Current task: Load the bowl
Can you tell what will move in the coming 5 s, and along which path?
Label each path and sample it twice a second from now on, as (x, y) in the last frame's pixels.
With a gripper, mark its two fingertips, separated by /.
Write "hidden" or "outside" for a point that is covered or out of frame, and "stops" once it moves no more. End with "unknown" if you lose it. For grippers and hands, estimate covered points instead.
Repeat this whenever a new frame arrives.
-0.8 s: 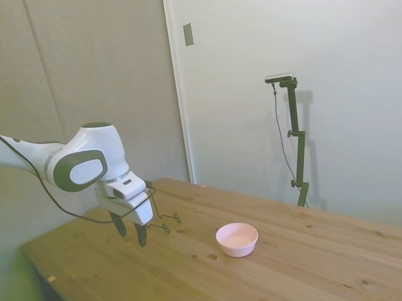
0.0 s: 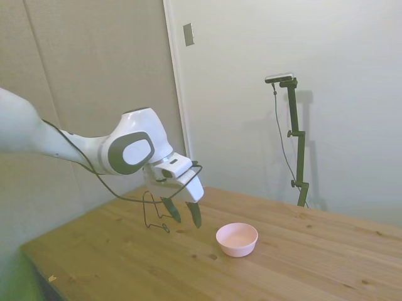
pink bowl: (237, 240) (237, 240) (237, 240) (238, 240) (239, 241) (221, 225) (203, 209) (184, 196) (167, 196) (163, 201) (161, 204)
robot gripper: (180, 222)/(199, 228) (195, 227)/(212, 233) (210, 232)/(226, 238) (219, 236)/(232, 241) (222, 237)/(228, 240) (205, 219)/(210, 222) (188, 201)/(191, 204) (170, 186)/(172, 189) (153, 186)/(156, 187) (149, 189)/(152, 191) (147, 192)/(150, 195)

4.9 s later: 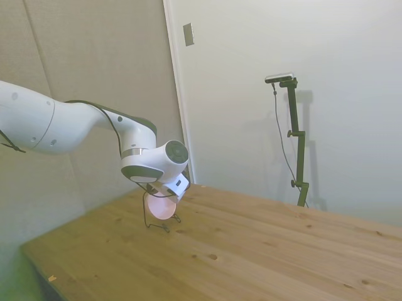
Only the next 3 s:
robot gripper: (148, 192)/(150, 194) (147, 194)/(149, 196) (146, 195)/(149, 198) (145, 196)/(148, 199) (143, 195)/(149, 201) (139, 191)/(155, 202) (146, 175)/(164, 187)

